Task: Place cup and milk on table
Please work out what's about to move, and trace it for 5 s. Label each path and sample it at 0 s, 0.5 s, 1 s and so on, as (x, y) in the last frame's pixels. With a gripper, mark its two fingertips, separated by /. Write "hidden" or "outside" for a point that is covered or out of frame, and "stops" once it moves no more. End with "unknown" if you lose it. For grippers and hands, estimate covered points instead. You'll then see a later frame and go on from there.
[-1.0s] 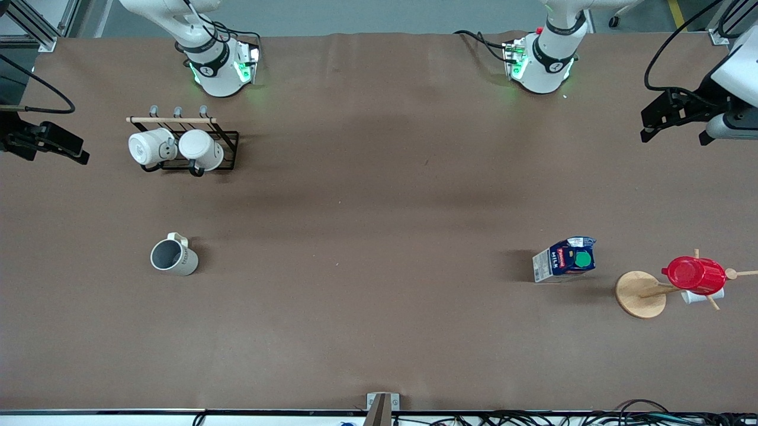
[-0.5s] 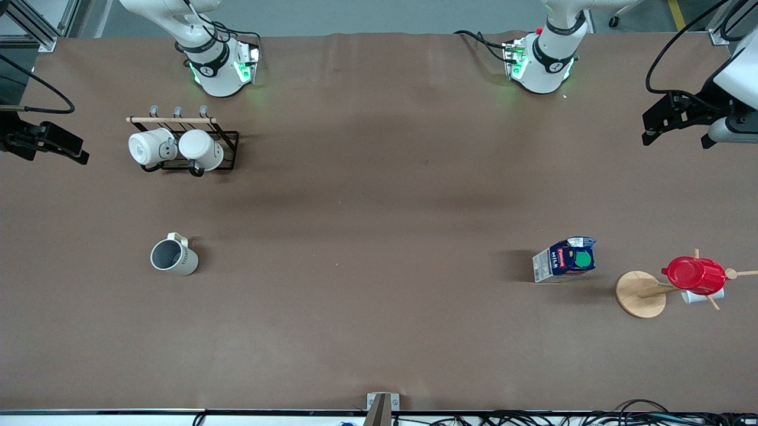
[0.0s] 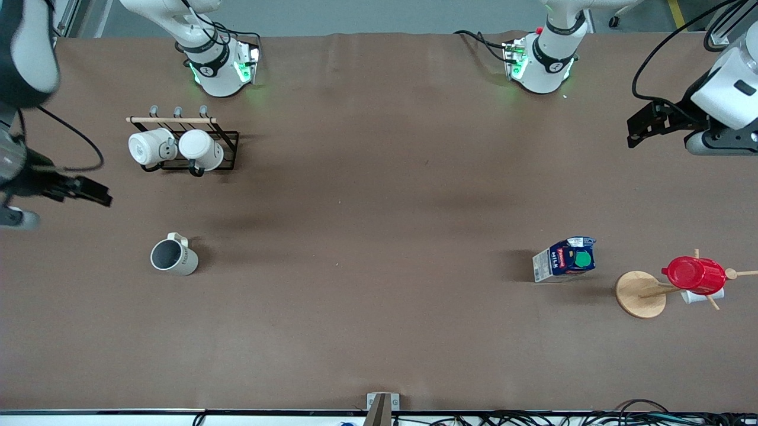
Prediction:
grey mug: (173, 254) (173, 254) (173, 254) (173, 254) (182, 254) (214, 248) (313, 242) (357, 233) (363, 233) stops
blue milk carton: (564, 259) (564, 259) (564, 259) (564, 259) (564, 259) (564, 259) (564, 259) (560, 258) (543, 253) (526, 249) (479, 233)
robot's left gripper: (630, 145)/(682, 145) (617, 191)/(664, 191) (607, 222)/(648, 220) (592, 232)/(632, 232) (582, 247)/(620, 247) (569, 256)/(606, 256) (564, 257)/(598, 258) (565, 257)/(590, 257) (569, 258)/(582, 258) (543, 251)/(557, 250) (474, 227)/(487, 225)
robot's right gripper: (66, 198)/(109, 203) (118, 243)/(154, 243) (137, 254)/(170, 252) (152, 253)/(170, 253) (159, 256)/(160, 256) (194, 245)/(195, 246) (305, 235)/(306, 236) (350, 221)/(351, 222) (364, 215)/(365, 216) (359, 222)/(362, 223) (331, 221)/(351, 234)

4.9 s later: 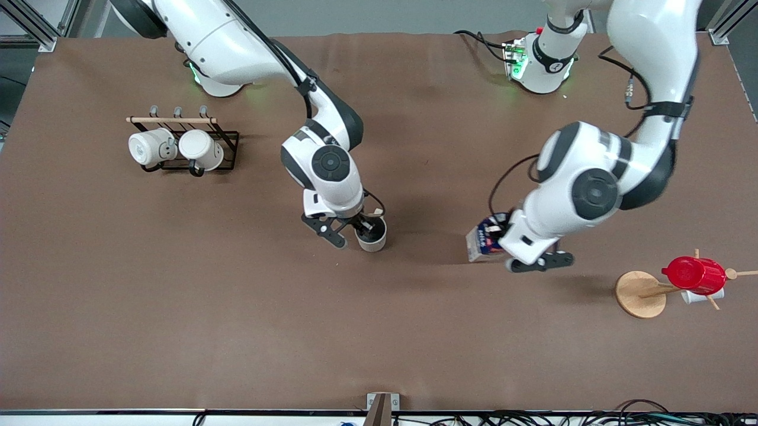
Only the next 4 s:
blue milk carton: (491, 238) (442, 218) hidden (404, 220) hidden hidden (398, 222) stops
robot's left gripper: (493, 235)/(506, 233) (438, 209)/(452, 207) (409, 205)/(423, 203) (406, 214)/(419, 212) (396, 217)/(409, 215) (390, 218)/(411, 216) (412, 224)/(450, 218) (561, 202)/(612, 198) (625, 159)/(679, 159)
robot's right gripper: (347, 221)/(361, 231) (240, 209)/(276, 226) (101, 189)/(147, 201) (30, 166)/(78, 174) (23, 166)/(70, 174) (28, 166)/(75, 173) (29, 166)/(76, 172) (27, 155)/(78, 157) (29, 157)/(80, 157)

